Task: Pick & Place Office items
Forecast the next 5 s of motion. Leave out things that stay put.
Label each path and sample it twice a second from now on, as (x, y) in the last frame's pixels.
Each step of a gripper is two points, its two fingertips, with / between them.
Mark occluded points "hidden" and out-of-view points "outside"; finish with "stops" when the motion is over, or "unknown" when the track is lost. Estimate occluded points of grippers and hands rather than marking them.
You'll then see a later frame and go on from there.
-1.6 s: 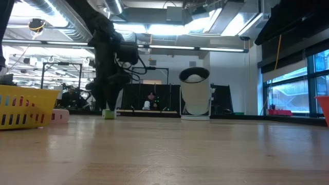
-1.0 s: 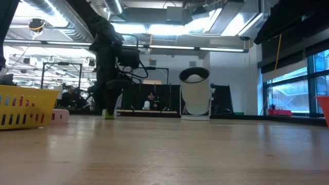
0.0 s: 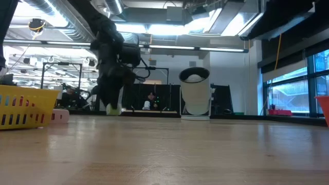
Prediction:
robot's left gripper: (110, 111)/(113, 109) (138, 34)/(137, 27) (136, 2)/outside outside outside outside outside outside outside outside outside
robot's right gripper: (252, 34)/(249, 38) (220, 25)/(225, 23) outside outside outside outside outside outside outside outside outside

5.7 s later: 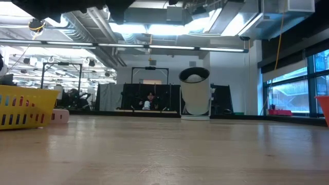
robot's left gripper: outside (144, 10)/outside (129, 6)/outside (118, 8)/outside (115, 29)/(116, 18) (116, 28)/(116, 16) (116, 31)/(117, 19) (119, 37)/(119, 26) (119, 37)/(119, 26) (119, 36)/(119, 25) (116, 40)/(116, 26)
robot's right gripper: outside outside outside outside (305, 14)/(308, 20) outside outside outside outside outside (308, 50)/(314, 61)

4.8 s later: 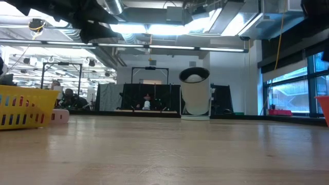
pink box: (57, 116) (57, 116) (57, 116) (57, 116) (57, 116) (58, 116) (58, 116) (57, 116) (98, 91) (149, 36) (153, 6)
robot's left gripper: (117, 35)/(118, 23) (112, 44)/(114, 31) (62, 77)/(72, 69) (48, 89)/(72, 84) (42, 100)/(69, 98) (46, 108)/(72, 108) (48, 117)/(74, 118) (51, 119)/(70, 119) (73, 110)/(89, 107) (156, 17)/(161, 6) (154, 10)/outside
robot's right gripper: (326, 64)/outside (276, 44)/(282, 51) (253, 35)/(260, 40) (251, 29)/(255, 31) (251, 30)/(253, 29) (251, 30)/(253, 28) (255, 27)/(256, 27) (252, 24)/(253, 24) (245, 16)/(246, 17) (225, 9)/(232, 9) (211, 18)/(219, 15)

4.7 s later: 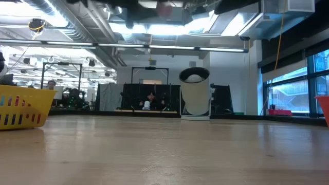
pink box: (164, 10) (145, 4) (156, 7) (157, 9) (160, 10) (163, 9) (165, 11) (166, 9) (166, 8) (169, 5) (186, 2)
robot's left gripper: (162, 10)/outside (145, 7)/outside (156, 15)/(155, 2) (158, 19)/(157, 6) (159, 17)/(157, 4) (167, 14)/outside (169, 17)/(167, 3) (168, 17)/outside (168, 14)/outside (165, 16)/outside (158, 21)/(152, 5)
robot's right gripper: (216, 13)/(224, 11) (205, 20)/(213, 16) (173, 15)/(180, 13) (162, 19)/(172, 15) (156, 16)/(167, 13) (158, 16)/(165, 14) (162, 17)/(168, 15) (161, 14)/(166, 12) (162, 13)/(168, 11) (165, 11)/(170, 9) (180, 6)/(185, 4)

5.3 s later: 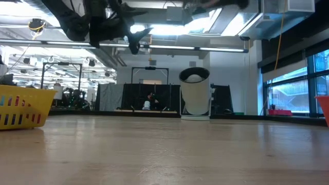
pink box: (204, 2) (257, 7) (293, 38) hidden hidden hidden hidden hidden hidden hidden hidden
robot's left gripper: (154, 28)/(148, 12) (131, 18)/(126, 4) (109, 47)/(112, 37) (108, 38)/(110, 26) (109, 33)/(110, 20) (110, 30)/(110, 17) (110, 29)/(110, 16) (110, 29)/(110, 15) (110, 29)/(110, 15) (111, 25)/(110, 11) outside
robot's right gripper: (199, 2)/(202, 6) (247, 11)/(248, 17) (286, 41)/(287, 48) outside outside outside outside outside outside outside (295, 11)/(297, 19)

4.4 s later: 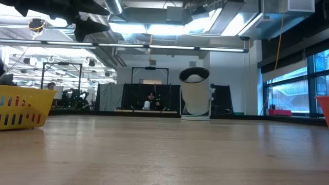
robot's left gripper: (110, 29)/(109, 15) (107, 1)/outside outside (76, 4)/outside (80, 16)/(79, 7) (93, 34)/(94, 24) (93, 29)/(93, 19) (94, 27)/(93, 16) stops
robot's right gripper: outside (305, 24)/(307, 32) outside outside (278, 1)/(277, 6) (279, 12)/(278, 17) (279, 9)/(277, 15) outside/(279, 5) (274, 6)/(275, 10) (272, 38)/(276, 40) (267, 49)/(271, 50)

